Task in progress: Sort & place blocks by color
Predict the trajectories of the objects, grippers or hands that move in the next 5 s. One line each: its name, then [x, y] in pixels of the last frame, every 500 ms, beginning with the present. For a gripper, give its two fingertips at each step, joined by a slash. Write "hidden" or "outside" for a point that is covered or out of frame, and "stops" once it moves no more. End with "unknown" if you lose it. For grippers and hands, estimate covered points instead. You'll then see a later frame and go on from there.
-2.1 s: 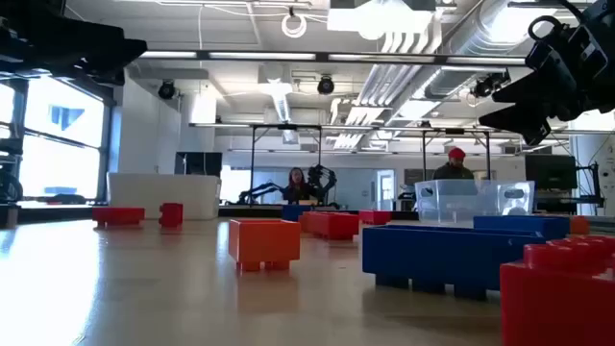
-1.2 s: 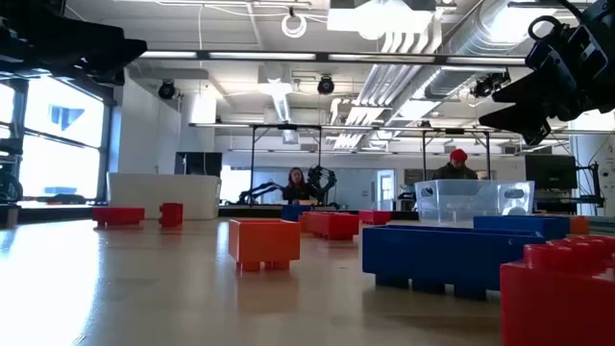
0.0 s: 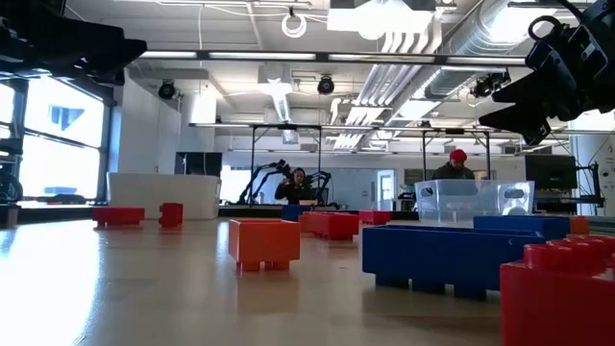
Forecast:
robot's left gripper: [146, 45]/[124, 34] [145, 45]/[124, 34] [146, 45]/[124, 34] [146, 45]/[124, 34] [147, 46]/[127, 33] [155, 34]/[142, 10] [155, 59]/[160, 45] [154, 76]/[164, 62] [132, 131]/[150, 124] [121, 167]/[141, 166] [108, 189]/[130, 191]

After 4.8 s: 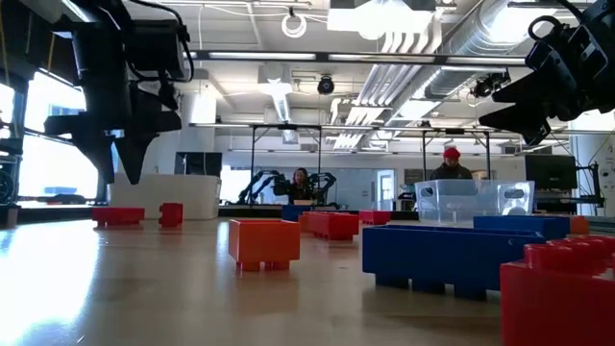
long red block: [118, 216] [118, 216] [118, 216] [122, 215] [151, 180] [180, 144] [194, 136] [183, 170] hidden hidden hidden
robot's left gripper: [112, 182]/[133, 183] [111, 198]/[133, 201] [110, 211]/[131, 216] [115, 217]/[124, 222] [132, 204]/[139, 206] [189, 140]/[196, 138] [190, 140]/[196, 140] [173, 177]/[180, 178] [168, 184]/[179, 186] [170, 176]/[182, 178] [206, 146]/[216, 140]

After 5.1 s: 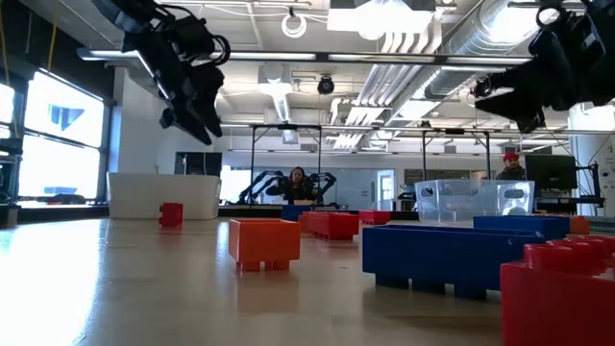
orange block: [568, 226] [568, 226] [568, 226] [568, 226] [568, 226] [568, 226] [568, 226] [568, 226] [568, 226] [573, 226] [538, 197]
robot's left gripper: [212, 143]/[221, 136] [234, 130]/[239, 118] [237, 114]/[236, 96] [235, 109]/[232, 90] stops
robot's right gripper: [487, 82]/[475, 103] [494, 1]/[477, 35] [478, 28]/[477, 52] [477, 73]/[487, 87] [488, 123]/[500, 127] [516, 169]/[525, 167] [534, 196]/[538, 190] [551, 217]/[550, 207] [559, 228]/[555, 218] [563, 224]/[561, 220] [568, 218]/[567, 216]

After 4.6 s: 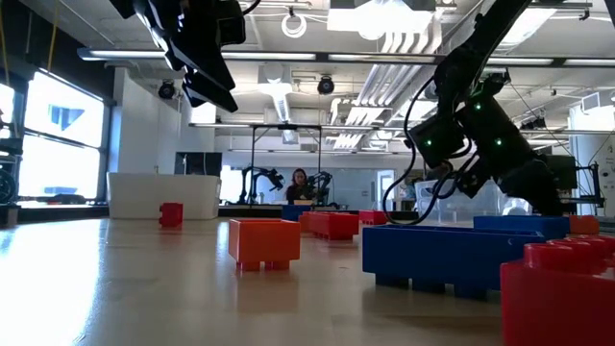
orange block: [574, 226] [529, 189] [483, 153] [438, 116] [445, 136] [452, 155] [459, 173] [464, 186] [471, 209] [491, 216] [491, 216]
robot's left gripper: [235, 109]/[232, 90] [235, 109]/[232, 90] [243, 104]/[240, 84] [248, 108]/[248, 93] [261, 97]/[261, 81] [264, 94]/[265, 78] [271, 90]/[274, 77] [294, 57]/[297, 45] [300, 43]/[303, 32] [292, 61]/[298, 52] [298, 58]/[304, 50]
robot's right gripper: [566, 223]/[564, 220] [565, 213]/[564, 211] [506, 170]/[509, 170] [432, 111]/[437, 112] [428, 106]/[435, 105] [447, 140]/[454, 138] [452, 170]/[459, 168] [459, 183]/[468, 182] [454, 183]/[472, 183] [438, 153]/[456, 156] [414, 126]/[430, 133]

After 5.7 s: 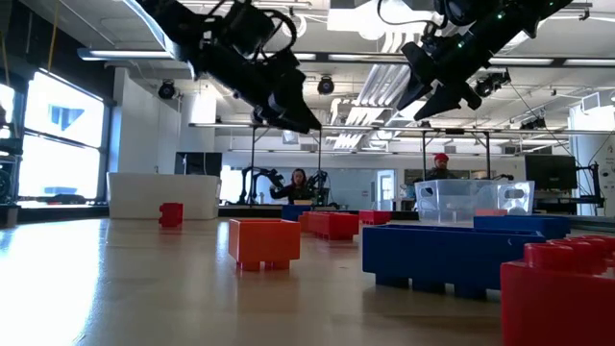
robot's left gripper: [310, 133]/[321, 130] [317, 167]/[328, 164] [316, 161]/[327, 157] [311, 186]/[323, 183] [310, 206]/[322, 204] [315, 208]/[326, 207] [319, 196]/[329, 195] [313, 210]/[323, 211] [313, 216]/[322, 220] [312, 219]/[317, 223] [312, 220]/[315, 223]

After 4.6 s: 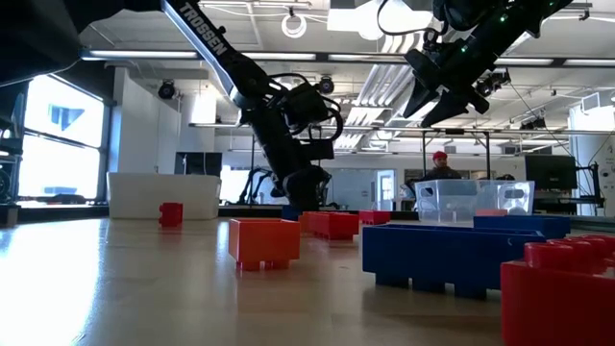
blue block: [322, 213] [322, 213] [320, 210] [307, 169] [262, 104] [172, 71] [68, 65] [2, 86] hidden hidden hidden
robot's left gripper: [312, 219]/[316, 222] [311, 221]/[314, 223] [304, 209]/[306, 210] [295, 176]/[295, 175] [258, 105]/[255, 101] [164, 76]/[158, 68] [47, 67]/[29, 53] outside outside outside outside
robot's right gripper: [405, 118]/[421, 126] [406, 119]/[423, 127] [406, 119]/[422, 127] [401, 111]/[416, 121] [398, 102]/[412, 114] [376, 56]/[386, 73] [351, 7]/[357, 27] outside/[335, 15] [310, 73]/[319, 86] [308, 122]/[318, 131] [306, 130]/[316, 141]

